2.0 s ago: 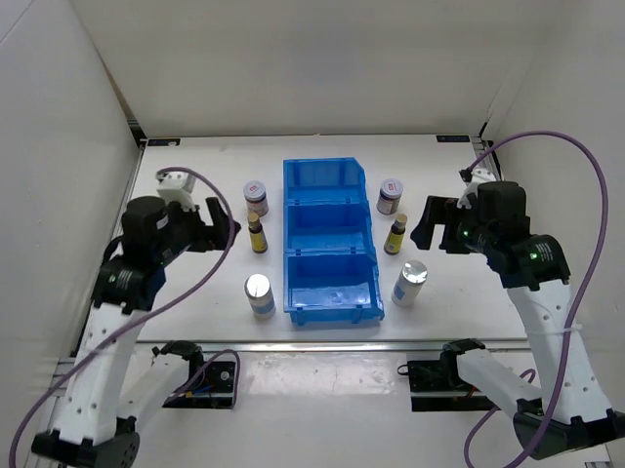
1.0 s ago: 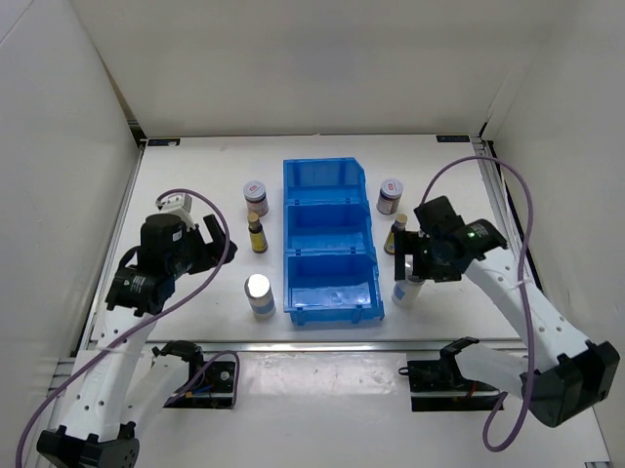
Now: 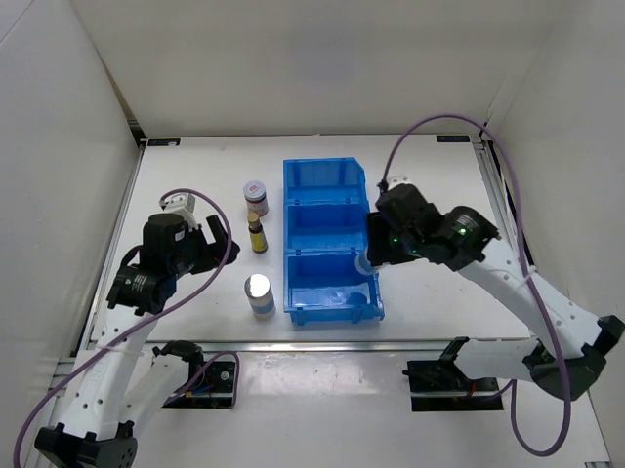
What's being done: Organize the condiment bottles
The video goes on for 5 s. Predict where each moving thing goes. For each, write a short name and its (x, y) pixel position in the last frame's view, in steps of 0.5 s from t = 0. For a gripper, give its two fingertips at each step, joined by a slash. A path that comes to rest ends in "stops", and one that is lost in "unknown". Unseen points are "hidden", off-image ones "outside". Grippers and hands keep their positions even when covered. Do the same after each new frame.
silver-lidded blue-label shaker: (372, 254) (363, 272) stops
silver-lidded blue-label shaker: (260, 295) (260, 295) (260, 295) (259, 293) (258, 285) (266, 275) (294, 260) (309, 277) stops
robot's left gripper: (207, 255)/(238, 247) (227, 266)/(258, 261) (231, 274)/(263, 269) (246, 283)/(279, 283) (248, 284)/(272, 283) (245, 254)/(271, 253) (284, 241)/(310, 243) (301, 260)/(326, 263) (297, 258)/(331, 261) (235, 214)/(273, 210) (210, 227)/(246, 222)
robot's right gripper: (370, 255)/(395, 250) (351, 277)/(373, 271) (344, 265)/(381, 256) (344, 268)/(382, 259) (345, 274)/(383, 264) (355, 272)/(394, 263) (371, 270)/(411, 264) (386, 262)/(428, 258) (392, 234)/(432, 233) (391, 220)/(419, 222) (396, 222)/(406, 223)

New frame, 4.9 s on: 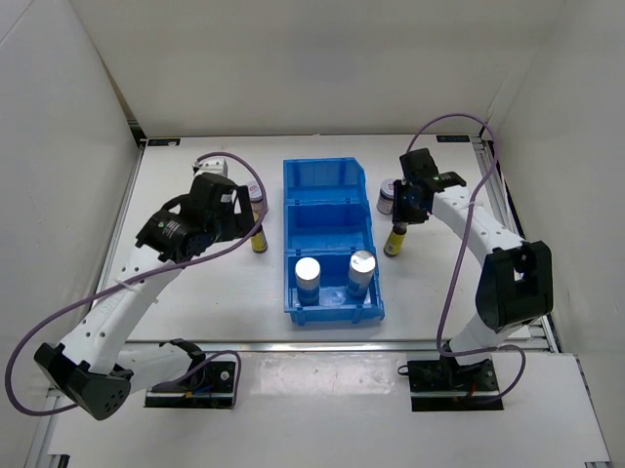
small yellow-label bottle: (396, 237) (396, 215) (359, 207) (352, 220) (351, 226) stops
small yellow-label bottle: (257, 233) (257, 233) (257, 233) (257, 233) (257, 233) (257, 233) (260, 229) (275, 193) (307, 205) (311, 227) (311, 227)
robot's left gripper: (213, 228)/(249, 223) (206, 229)/(242, 225) (197, 243)/(233, 240) (203, 243)/(238, 239) (214, 235)/(249, 231) (240, 225)/(270, 223) (252, 220)/(263, 219) (262, 176)/(274, 176) (300, 188)/(312, 190) (308, 214)/(319, 216) (300, 211)/(327, 215)
robot's right gripper: (395, 221)/(405, 222) (394, 202)/(404, 202) (356, 185)/(367, 184) (348, 214)/(358, 212) (340, 210)/(372, 204) (356, 174)/(394, 171) (368, 177)/(407, 173) (379, 180)/(419, 177) (381, 187)/(420, 185) (385, 200)/(424, 198) (392, 199)/(431, 200)

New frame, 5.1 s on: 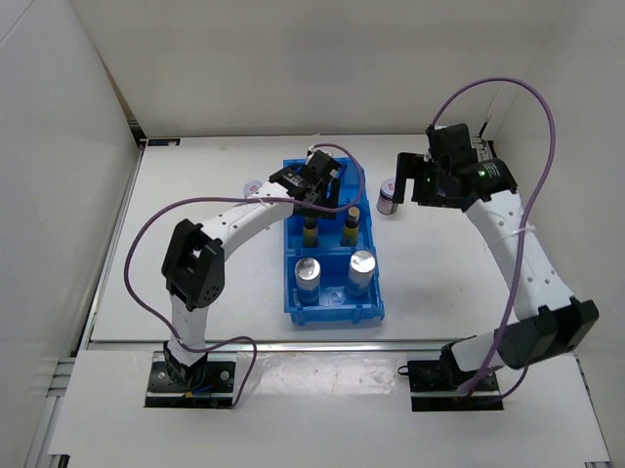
white-lidded spice jar: (390, 196) (391, 196) (392, 195) (395, 193) (397, 191) (381, 173) (360, 183) (351, 190) stops
white-lidded spice jar: (256, 198) (256, 198) (256, 198) (256, 198) (256, 198) (256, 198) (256, 198) (256, 198) (258, 194) (266, 183) (292, 183)
robot's left gripper: (298, 210)/(327, 215) (225, 160)/(262, 157) (203, 200)/(237, 198) (199, 193)/(232, 190) (199, 195)/(233, 191) (203, 189)/(236, 183) (215, 194)/(245, 189) (226, 195)/(256, 191) (245, 194)/(271, 191) (250, 193)/(271, 192) (290, 134)/(314, 136)
robot's right gripper: (395, 198)/(432, 201) (387, 191)/(421, 194) (385, 194)/(415, 196) (387, 196)/(411, 198) (391, 197)/(411, 199) (367, 173)/(388, 171) (341, 195)/(360, 192) (337, 189)/(365, 183) (359, 146)/(394, 142) (379, 184)/(414, 182) (392, 204)/(427, 206)

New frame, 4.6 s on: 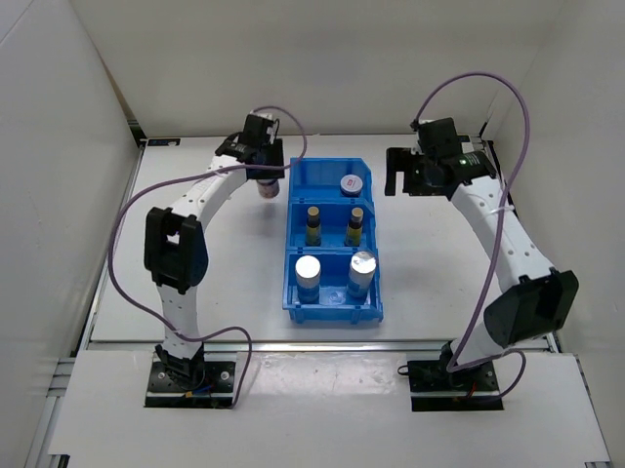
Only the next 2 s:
white-lidded spice jar: (268, 181) (297, 184) (315, 186) stops
robot's left gripper: (257, 175)/(279, 175) (300, 145)/(323, 147) (306, 184)/(326, 186) (302, 169)/(331, 171) (222, 169)/(260, 171)
robot's right gripper: (387, 190)/(422, 190) (393, 209)/(428, 211) (396, 231)/(431, 234) (400, 237)/(436, 240) (407, 260)/(442, 264)

